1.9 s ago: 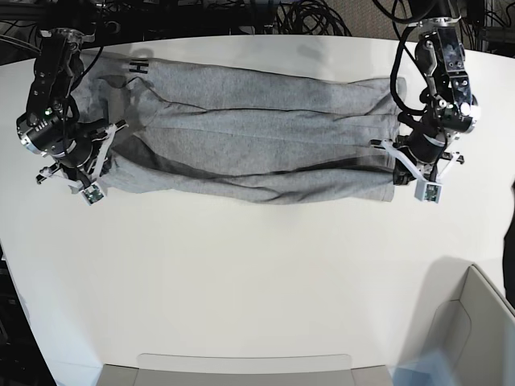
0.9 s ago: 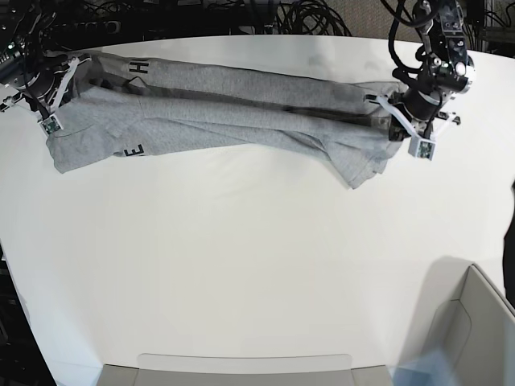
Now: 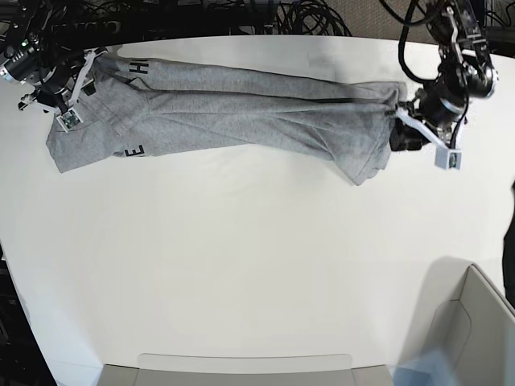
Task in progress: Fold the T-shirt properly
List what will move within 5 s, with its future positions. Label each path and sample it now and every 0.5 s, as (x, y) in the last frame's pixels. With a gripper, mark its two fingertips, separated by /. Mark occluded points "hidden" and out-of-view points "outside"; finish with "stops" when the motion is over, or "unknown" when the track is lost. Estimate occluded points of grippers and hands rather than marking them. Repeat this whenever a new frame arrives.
grey T-shirt with black lettering: (216, 114) (215, 114) (212, 114) (229, 116) (265, 120) (274, 120) (252, 119) (248, 117) stops
robot's left gripper: (393, 138)/(380, 135) (393, 136)/(382, 135) (359, 121)/(349, 119) (396, 127)/(394, 126) (450, 142)/(448, 142) (434, 157)/(431, 157) (334, 145)/(331, 145) (295, 132)/(292, 131) (281, 126)/(268, 123) stops
robot's right gripper: (89, 92)/(74, 100) (89, 94)/(74, 102) (88, 98)/(73, 106) (87, 105)/(72, 113) (103, 116)/(87, 123) (114, 121)/(98, 129) (115, 123)/(100, 131) (112, 119)/(97, 127) (116, 116)/(102, 123) (119, 123)/(109, 123) (175, 120)/(163, 123)

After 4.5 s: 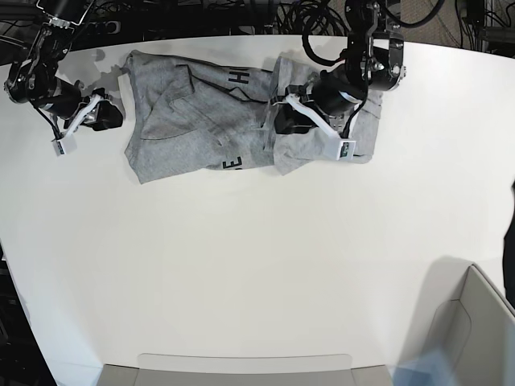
grey T-shirt with black lettering: (248, 116) (250, 114) (248, 121) (234, 131) (193, 145) (223, 144) (245, 141) (261, 136) (278, 130) (274, 129) (274, 129)
robot's left gripper: (282, 124)/(268, 122) (282, 124)/(268, 121) (292, 115)/(278, 111) (289, 110)/(279, 108) (341, 113)/(333, 113) (350, 117)/(342, 116) (351, 117)/(342, 116) (352, 113)/(343, 113) (352, 118)/(344, 118) (310, 132)/(301, 131) (313, 138)/(304, 138)
robot's right gripper: (119, 123)/(109, 123) (175, 120)/(163, 123) (195, 127)/(192, 128) (126, 160)/(124, 161) (119, 187)/(116, 188) (240, 170)/(237, 172) (282, 150)/(279, 152) (305, 124)/(302, 129) (319, 113)/(311, 125) (185, 157)/(173, 163) (167, 152)/(155, 158)

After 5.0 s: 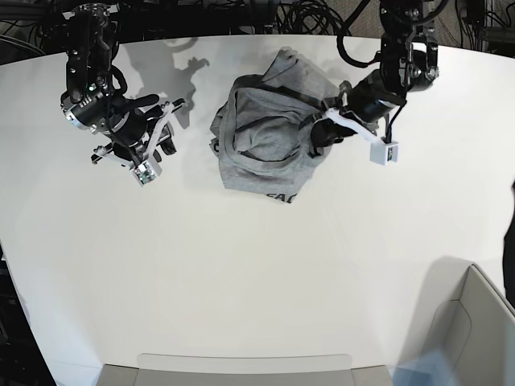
grey T-shirt with black lettering: (274, 129) (274, 129) (276, 129) (277, 129) (276, 129) (278, 128) (292, 124) (278, 132) (269, 140) (276, 138) (279, 137)
robot's left gripper: (313, 138)/(304, 138) (284, 121)/(276, 120) (324, 117)/(315, 114) (305, 109)/(293, 106) (338, 130)/(321, 127) (325, 128)/(313, 126) (348, 117)/(346, 117) (332, 97)/(323, 96) (348, 159)/(329, 159) (356, 111)/(337, 111) (354, 110)/(335, 109)
robot's right gripper: (167, 152)/(155, 158) (168, 148)/(156, 154) (172, 147)/(160, 153) (171, 146)/(160, 152) (171, 140)/(160, 146) (171, 140)/(159, 146) (171, 141)/(159, 147) (171, 149)/(159, 155) (166, 145)/(155, 151) stops

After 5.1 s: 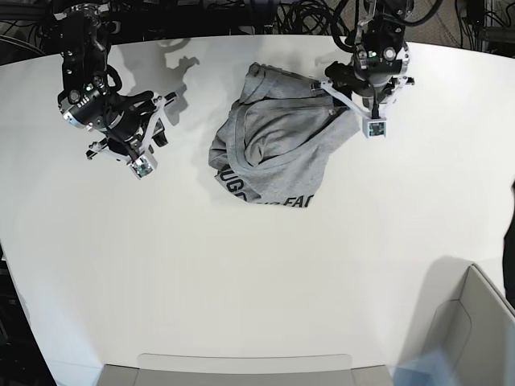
grey T-shirt with black lettering: (279, 137) (279, 137) (279, 137) (289, 195) (290, 225) (290, 229) (290, 229) (290, 229) (290, 229) (293, 228) (307, 215)
robot's left gripper: (353, 104)/(334, 103) (346, 130)/(346, 130) (269, 79)/(269, 79) (296, 123)/(296, 123) (339, 213)/(339, 213) (316, 191)/(297, 185) (300, 198)/(280, 188) (291, 205)/(272, 192) (293, 201)/(279, 191) (309, 204)/(304, 202) (340, 164)/(337, 164)
robot's right gripper: (160, 144)/(148, 150) (157, 145)/(146, 152) (156, 144)/(145, 150) (119, 151)/(107, 154) (108, 134)/(97, 138) (108, 135)/(96, 139) (109, 128)/(97, 133) (108, 130)/(97, 135) (108, 130)/(96, 134) (107, 131)/(96, 135) (108, 143)/(97, 147)

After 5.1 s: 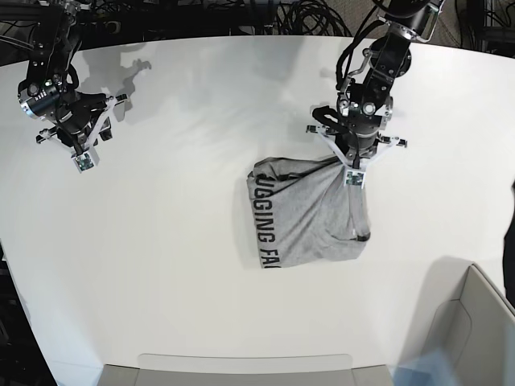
grey T-shirt with black lettering: (310, 212) (315, 205) (315, 205) (322, 223) (345, 229) (371, 233) (399, 230) (426, 207) stops
robot's left gripper: (342, 156)/(340, 155) (359, 172)/(337, 168) (314, 140)/(314, 140) (355, 190)/(355, 190) (363, 289)/(363, 289) (293, 225)/(293, 225) (391, 198)/(390, 198) (408, 222)/(408, 222) (384, 72)/(384, 72) outside outside
robot's right gripper: (107, 139)/(95, 143) (113, 142)/(101, 147) (105, 158)/(104, 158) (105, 146)/(104, 146) (97, 133)/(96, 133) (97, 134)/(97, 134) (99, 133)/(99, 133) (105, 154)/(104, 154) (113, 62)/(113, 62) outside outside

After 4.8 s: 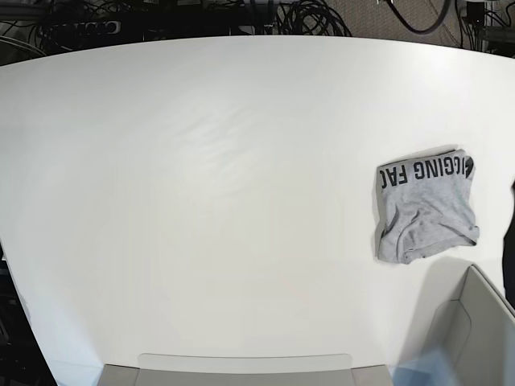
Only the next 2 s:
robot's left gripper: outside outside outside outside (342, 6)/(342, 6)

